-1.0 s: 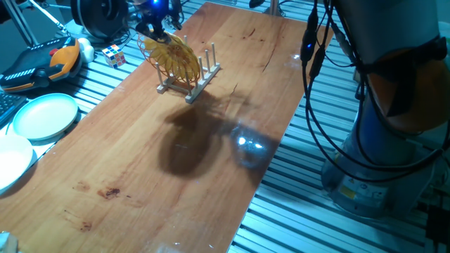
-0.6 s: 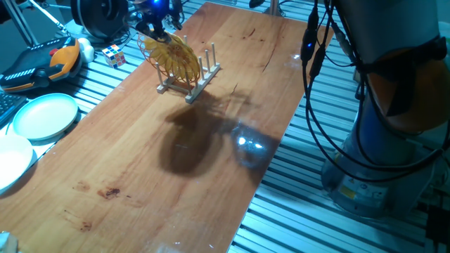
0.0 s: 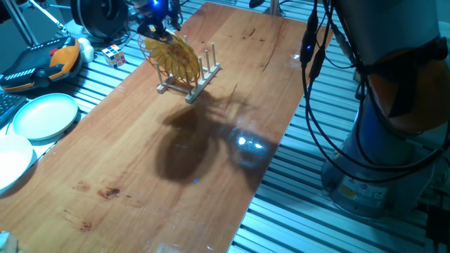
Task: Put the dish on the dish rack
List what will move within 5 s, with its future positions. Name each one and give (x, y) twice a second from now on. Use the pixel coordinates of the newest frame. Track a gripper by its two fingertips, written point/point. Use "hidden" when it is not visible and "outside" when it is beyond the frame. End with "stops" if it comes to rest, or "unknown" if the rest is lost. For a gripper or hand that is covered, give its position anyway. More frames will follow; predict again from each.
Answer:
yellow woven dish: (170, 57) (170, 58) (170, 60) (170, 61) (170, 63) (170, 65) (167, 69) stops
gripper: (171, 37)/(177, 29) (174, 33)/(174, 33) (174, 32)/(174, 32) (174, 36)/(174, 36) (174, 37)/(174, 37) (173, 39)/(176, 35) (167, 41)/(180, 26) (168, 35)/(182, 19) (173, 25)/(181, 17) (179, 21)/(179, 21) (181, 20)/(181, 20)

